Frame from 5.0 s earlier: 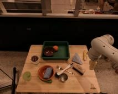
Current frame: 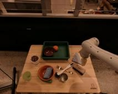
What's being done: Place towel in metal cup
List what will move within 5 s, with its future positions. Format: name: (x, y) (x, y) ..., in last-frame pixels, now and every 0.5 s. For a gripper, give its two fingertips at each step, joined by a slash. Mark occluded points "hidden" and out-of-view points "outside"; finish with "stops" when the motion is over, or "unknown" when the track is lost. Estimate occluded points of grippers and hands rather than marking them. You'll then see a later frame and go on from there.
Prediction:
robot's right gripper: (83, 66)/(80, 54) (83, 66)/(80, 55) (83, 66)/(81, 55) (83, 66)/(81, 55) (83, 66)/(81, 56) (83, 66)/(81, 56) (83, 66)/(81, 56) (84, 66)/(81, 55) (83, 64)/(80, 54) (82, 64)/(78, 54) (81, 64)/(76, 55)

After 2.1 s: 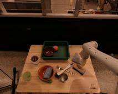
blue-gray triangular folded towel: (77, 59) (77, 59) (77, 59) (77, 59) (77, 59) (77, 59) (77, 59) (77, 59) (77, 59) (76, 58) (74, 57)
robot's right gripper: (83, 66)/(81, 56) (83, 66)/(81, 56) (83, 66)/(81, 56) (83, 65)/(81, 55) (83, 64)/(80, 54) (82, 64)/(78, 54) (81, 64)/(76, 55) (81, 65)/(77, 56) (80, 62)/(78, 58) (80, 58)/(79, 58) (81, 57)/(80, 57)

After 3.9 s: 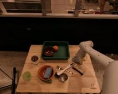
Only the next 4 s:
blue-gray triangular folded towel: (77, 59) (76, 58) (75, 58) (74, 57) (72, 56) (71, 55) (70, 54) (69, 53) (68, 52)
robot's right gripper: (80, 63)/(78, 58) (79, 59)/(79, 58) (80, 58)/(80, 57) (81, 56)/(81, 56) (79, 56)/(78, 55) (75, 54)/(75, 54) (74, 54)/(73, 53) (73, 53)/(72, 52) (71, 52)/(71, 52)

